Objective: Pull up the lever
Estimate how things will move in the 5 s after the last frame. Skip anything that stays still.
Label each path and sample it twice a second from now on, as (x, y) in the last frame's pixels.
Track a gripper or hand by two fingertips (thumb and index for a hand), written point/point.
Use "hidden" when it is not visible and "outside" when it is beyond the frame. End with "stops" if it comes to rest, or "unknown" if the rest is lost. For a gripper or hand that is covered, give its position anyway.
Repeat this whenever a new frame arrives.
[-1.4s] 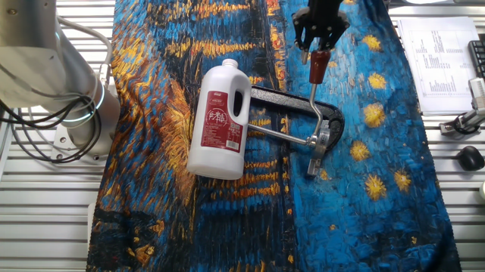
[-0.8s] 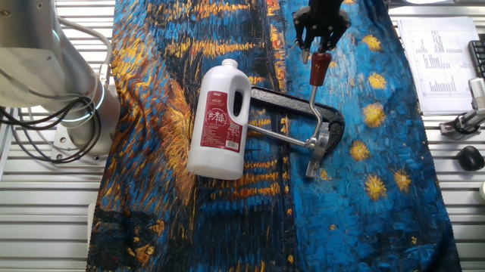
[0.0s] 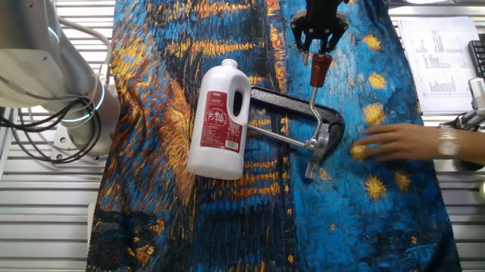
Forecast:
metal lever with red-brown handle: (318, 84) (318, 84) (318, 84) (318, 84) (318, 86) (316, 89) (315, 96) (314, 99) stops
hand on the right: (389, 128)/(363, 131) (381, 128)/(355, 129) (374, 127)/(346, 126) (369, 127)/(341, 125) stops
gripper: (308, 63)/(316, 63) (309, 62)/(318, 63) (318, 63)/(326, 63) (312, 67)/(321, 67) (312, 67)/(320, 68) (307, 73)/(316, 73) (300, 78)/(309, 78) (295, 85)/(304, 85) stops

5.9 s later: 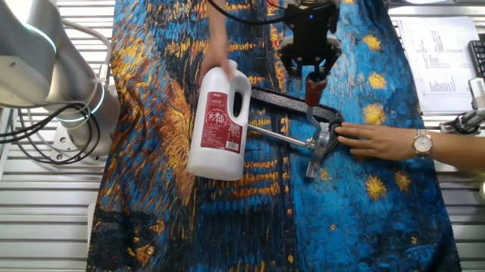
metal lever with red-brown handle: (314, 100) (313, 106) (312, 112) (309, 119) (306, 125) (306, 126) (305, 126) (305, 127) (304, 130) (301, 135) (301, 136)
white plastic jug with red label: (220, 123) (234, 122) (246, 123) (246, 129) stops
hand on the left: (230, 79)/(200, 83) (257, 81)/(221, 80) (276, 82)/(238, 79) (270, 80)/(236, 84) (269, 82)/(235, 86) outside outside outside outside outside outside
gripper: (304, 87)/(313, 87) (306, 93)/(316, 93) (301, 102)/(311, 101) (294, 111)/(304, 110) (291, 116)/(301, 115) (305, 112)/(315, 113) (301, 115)/(311, 116) (304, 115)/(314, 116) (299, 119)/(309, 121) stops

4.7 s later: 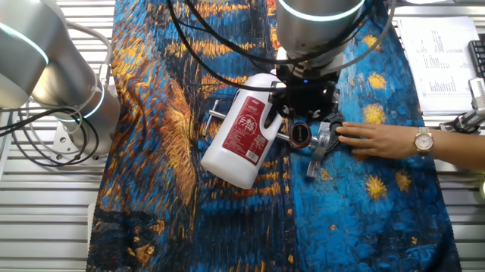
metal lever with red-brown handle: (301, 136) (301, 136) (298, 143) (295, 152) (292, 161) stops
hand on the right: (370, 127)/(343, 124) (370, 127)/(343, 124) (370, 127)/(343, 124) (370, 127)/(343, 124) (370, 127)/(343, 124) (375, 128)/(347, 125) (400, 131)/(371, 133) (426, 134)/(395, 140) outside outside outside
gripper: (296, 122)/(306, 124) (297, 122)/(307, 124) (296, 125)/(306, 128) (288, 138)/(298, 140) (282, 144)/(292, 146) (292, 139)/(302, 141) (292, 134)/(302, 137) (296, 129)/(305, 133) (300, 120)/(307, 126) (307, 115)/(307, 115) (309, 111)/(309, 111)

